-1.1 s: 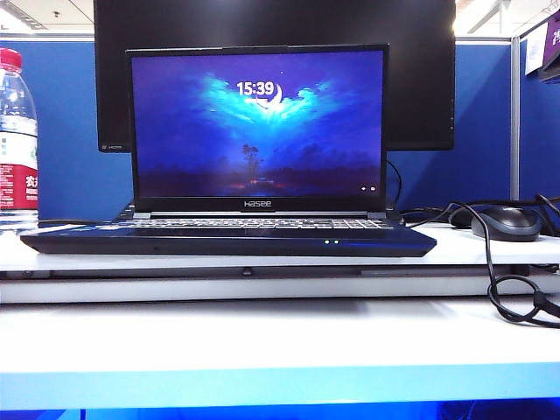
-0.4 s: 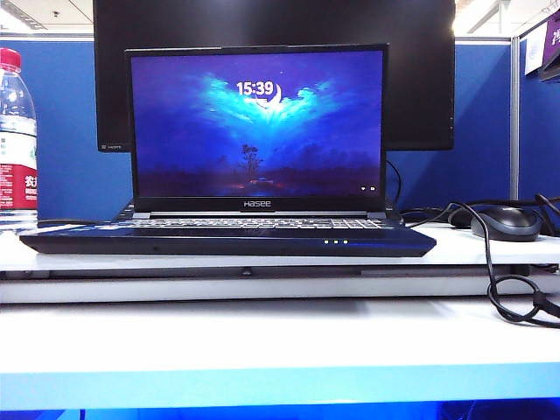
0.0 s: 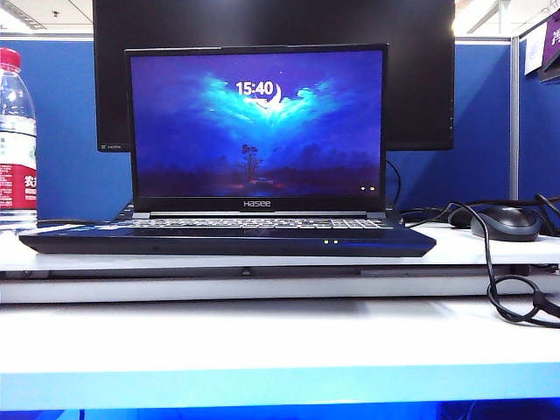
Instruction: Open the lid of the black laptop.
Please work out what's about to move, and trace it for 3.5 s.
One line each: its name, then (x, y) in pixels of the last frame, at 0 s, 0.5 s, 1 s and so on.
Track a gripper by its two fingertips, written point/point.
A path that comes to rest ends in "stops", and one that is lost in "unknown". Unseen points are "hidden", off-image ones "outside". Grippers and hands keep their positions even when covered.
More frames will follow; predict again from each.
robot's right gripper: (551, 61)/(551, 61) (551, 61)/(551, 61) (551, 61)/(551, 61) outside outside outside outside outside

